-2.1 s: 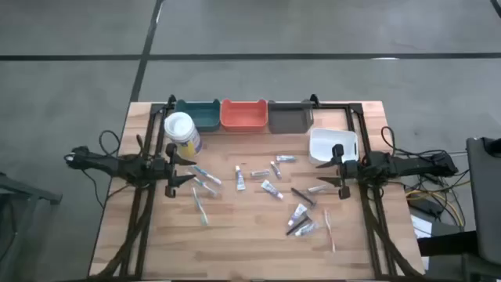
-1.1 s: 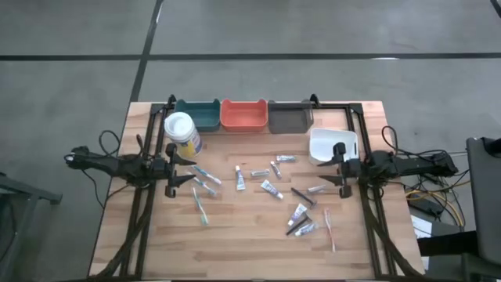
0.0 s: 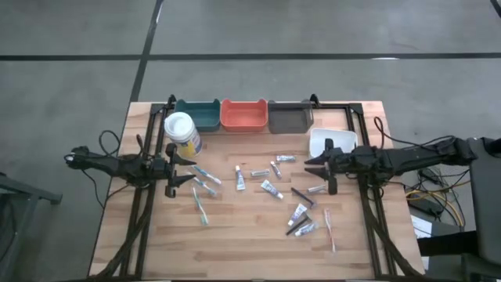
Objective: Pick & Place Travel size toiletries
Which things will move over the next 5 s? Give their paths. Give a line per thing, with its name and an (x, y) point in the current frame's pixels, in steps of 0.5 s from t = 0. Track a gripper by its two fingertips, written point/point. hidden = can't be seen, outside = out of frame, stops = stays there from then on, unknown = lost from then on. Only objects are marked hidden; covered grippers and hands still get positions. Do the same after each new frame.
robot's right gripper: (304, 169)/(304, 163) (294, 169)/(294, 164) (286, 175)/(286, 168) (283, 182)/(284, 177) (282, 183)/(284, 177) (287, 187)/(291, 180) (291, 189)/(295, 183) (295, 191)/(300, 185) (300, 194)/(305, 188) (298, 197)/(303, 190) (296, 196)/(300, 190)

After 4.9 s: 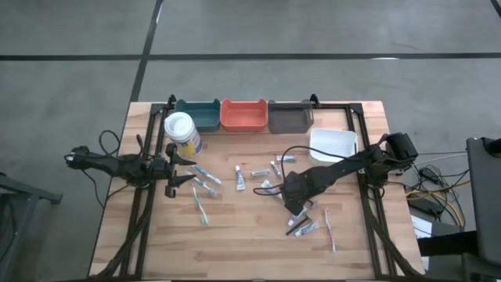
black razor: (304, 197) (304, 197) (304, 196) (302, 191) (307, 174) (312, 153) (321, 144) (323, 143) (322, 146) stops
robot's right gripper: (297, 197)/(302, 191) (297, 194)/(299, 191) (298, 193)/(299, 191) (296, 188)/(297, 187) (295, 164)/(297, 163) (308, 144)/(309, 143) (321, 132)/(323, 132) (320, 134)/(322, 134) (319, 137)/(321, 137) (318, 138)/(323, 137) (320, 138)/(326, 137)

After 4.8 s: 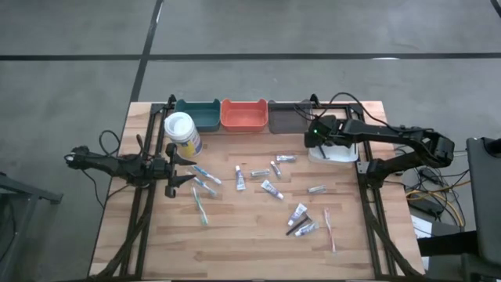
robot's right gripper: (319, 138)/(325, 137) (319, 141)/(323, 140) (313, 152)/(318, 150) (306, 175)/(309, 172) (304, 204)/(306, 200) (305, 229)/(305, 223) (303, 228)/(302, 222) (300, 228)/(299, 222) (301, 228)/(300, 222) (299, 223)/(298, 221) (297, 220)/(297, 218)

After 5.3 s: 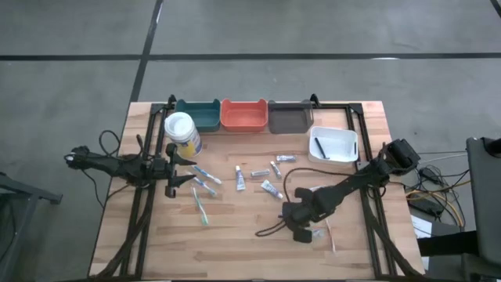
black razor: (292, 216) (296, 199) (301, 180) (309, 157) (317, 141) (322, 140) (324, 144) stops
robot's right gripper: (294, 219)/(294, 218) (286, 202)/(286, 200) (292, 180)/(292, 179) (299, 153)/(300, 152) (311, 136)/(312, 135) (321, 137)/(323, 136) (326, 142)/(328, 141) (325, 143)/(329, 142) (325, 143)/(329, 141) (323, 142)/(328, 141) (321, 137)/(324, 136)

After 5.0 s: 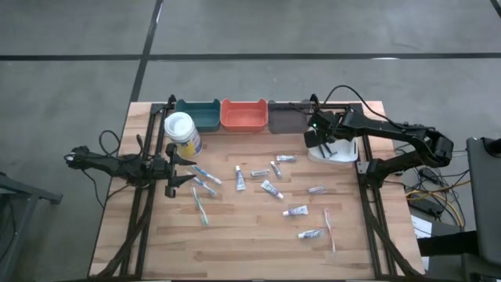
robot's right gripper: (321, 137)/(324, 136) (316, 130)/(319, 128) (314, 128)/(316, 126) (310, 142)/(313, 139) (305, 166)/(312, 154) (313, 194)/(314, 176) (311, 197)/(310, 180) (312, 197)/(311, 183) (312, 197)/(311, 187) (311, 193)/(311, 190) (306, 190)/(305, 187)

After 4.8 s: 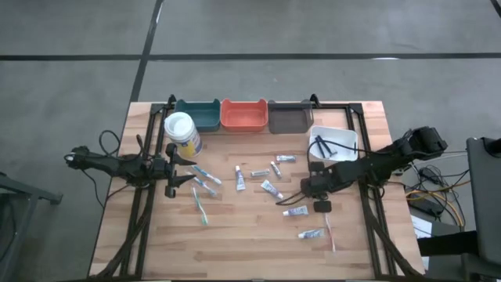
robot's right gripper: (309, 191)/(309, 188) (300, 185)/(299, 182) (297, 171)/(296, 168) (292, 151)/(292, 148) (291, 124)/(291, 121) (292, 108)/(294, 106) (296, 103)/(298, 101) (295, 104)/(297, 103) (295, 108)/(297, 107) stops

